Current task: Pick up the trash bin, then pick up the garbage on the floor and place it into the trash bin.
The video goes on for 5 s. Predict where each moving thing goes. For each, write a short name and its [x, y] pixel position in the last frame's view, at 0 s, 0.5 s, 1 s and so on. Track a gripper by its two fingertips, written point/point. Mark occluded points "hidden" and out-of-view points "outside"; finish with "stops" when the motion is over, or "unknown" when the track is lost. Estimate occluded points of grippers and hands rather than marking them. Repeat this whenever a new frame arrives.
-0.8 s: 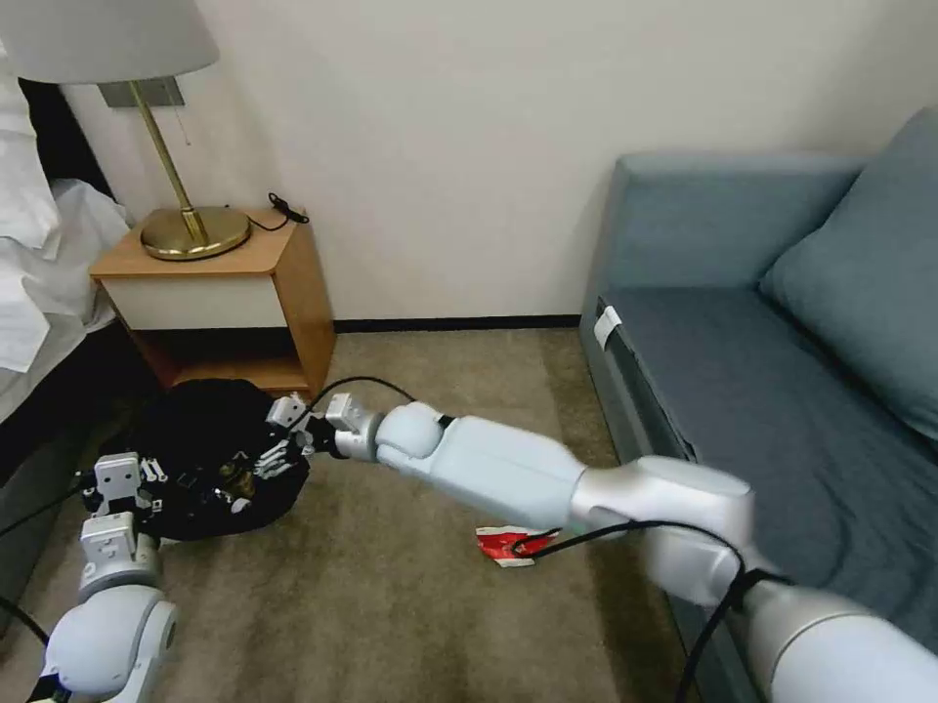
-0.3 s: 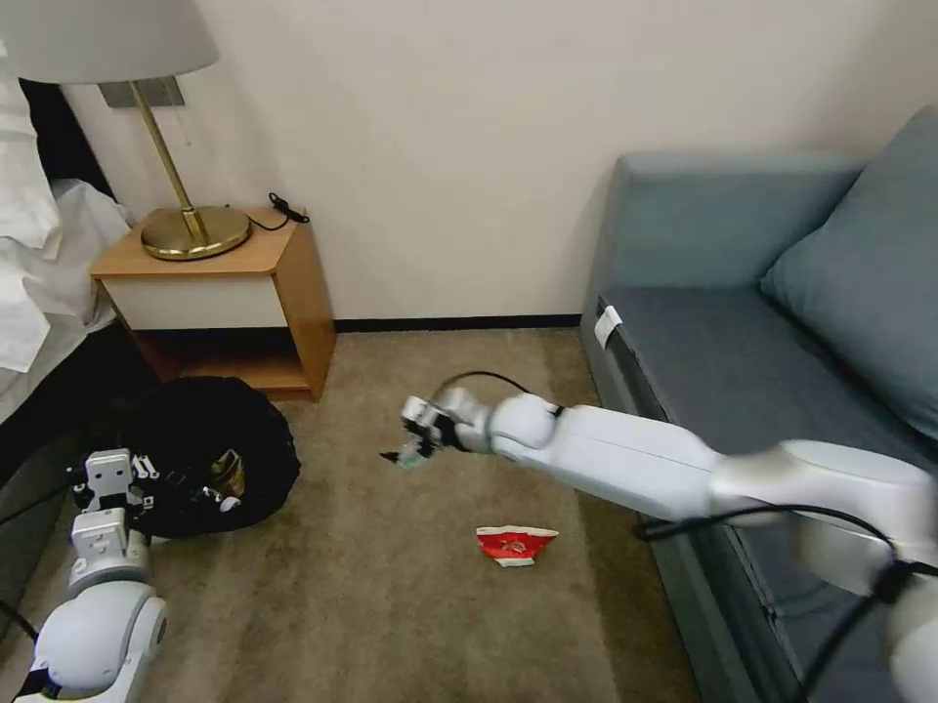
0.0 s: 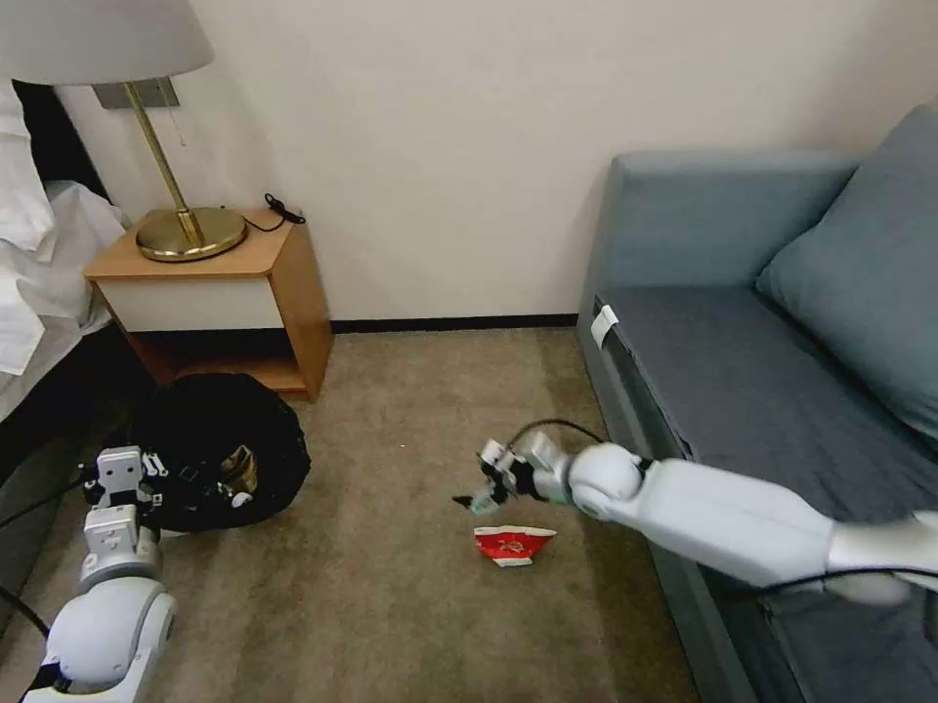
white trash bin with black liner: [220, 453] [217, 463] [217, 464] [217, 464] [218, 463] [220, 462] [229, 462] [235, 466] [236, 480] [237, 495] [232, 509]
red and white wrapper: [514, 545] [514, 545] [514, 545] [487, 510] [459, 475] [407, 440] [279, 421] [249, 463] [254, 481] [258, 499] [254, 514]
crumpled gold wrapper: [239, 469] [233, 477] [233, 477] [235, 477] [236, 477] [239, 477] [248, 477] hidden hidden hidden [270, 489]
robot's left gripper: [134, 437]/[138, 437] [137, 444]/[141, 443] [136, 445]/[140, 445] [136, 446]/[140, 445] [136, 446]/[140, 445] [142, 444]/[145, 444] [153, 443]/[157, 442] [163, 444]/[166, 443] [158, 452]/[162, 451] [134, 488]/[137, 486] [152, 519]/[170, 505]
robot's right gripper: [481, 455]/[456, 498] [501, 501]/[479, 546] [525, 511]/[506, 553] [522, 527]/[512, 549] [515, 538]/[514, 538] [401, 428]/[401, 429] [268, 425]/[268, 425] [258, 447]/[248, 460] [289, 393]/[258, 431] [399, 311]/[362, 336] [395, 319]/[357, 344]

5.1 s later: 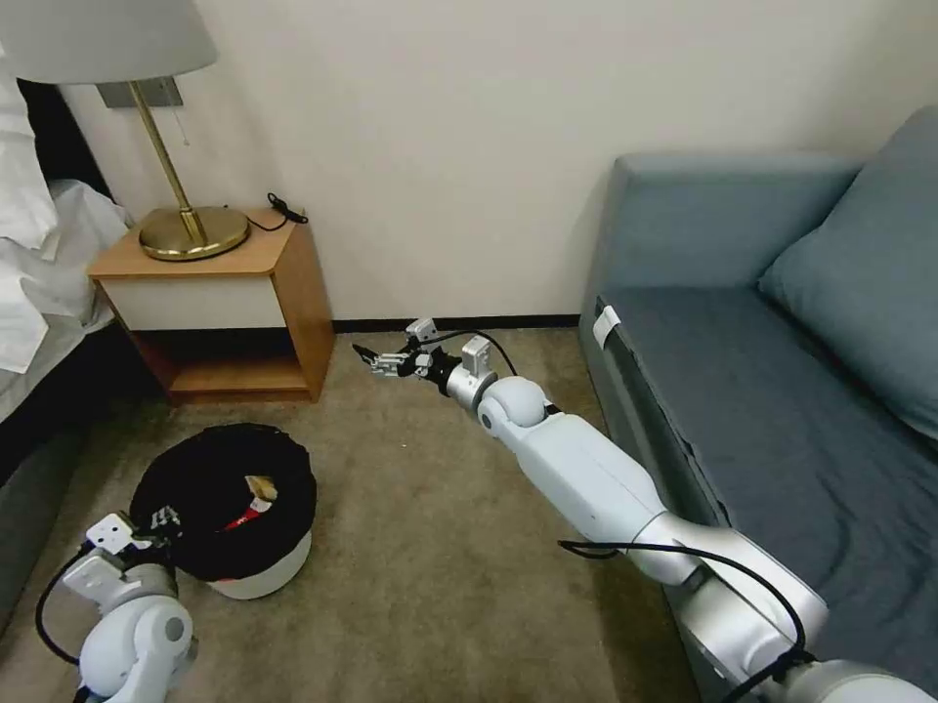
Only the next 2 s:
robot's left gripper: [142, 523]/[166, 504] [63, 511]/[140, 480] [126, 422]/[207, 416] [221, 391]/[288, 390] [239, 388]/[303, 390]
robot's right gripper: [395, 322]/[358, 347] [422, 328]/[378, 347] [458, 336]/[413, 331] [495, 361]/[449, 360] [529, 375]/[483, 376]

